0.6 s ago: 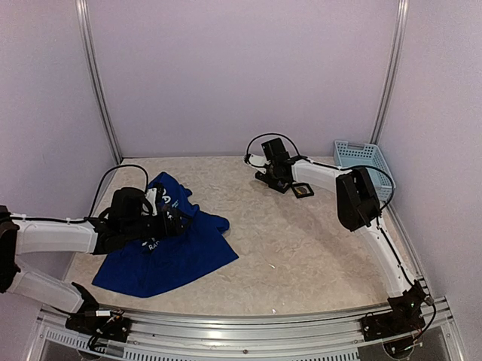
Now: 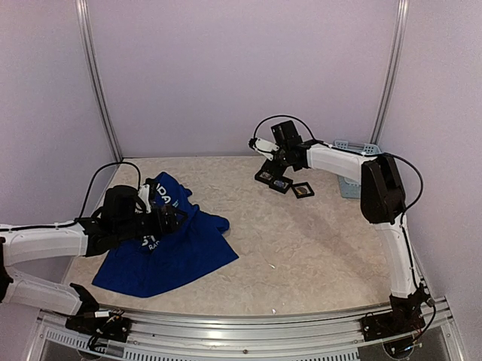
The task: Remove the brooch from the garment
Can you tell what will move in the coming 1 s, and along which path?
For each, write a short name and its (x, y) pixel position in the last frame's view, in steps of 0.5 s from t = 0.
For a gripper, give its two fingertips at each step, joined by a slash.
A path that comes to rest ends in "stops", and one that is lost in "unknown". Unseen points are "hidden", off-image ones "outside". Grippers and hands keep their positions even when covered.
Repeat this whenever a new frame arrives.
robot's left gripper: (164, 219)/(186, 215) (129, 199)/(151, 189) (87, 199)/(108, 186)
robot's right gripper: (267, 170)/(276, 153) (283, 147)/(303, 133) (342, 175)/(369, 168)

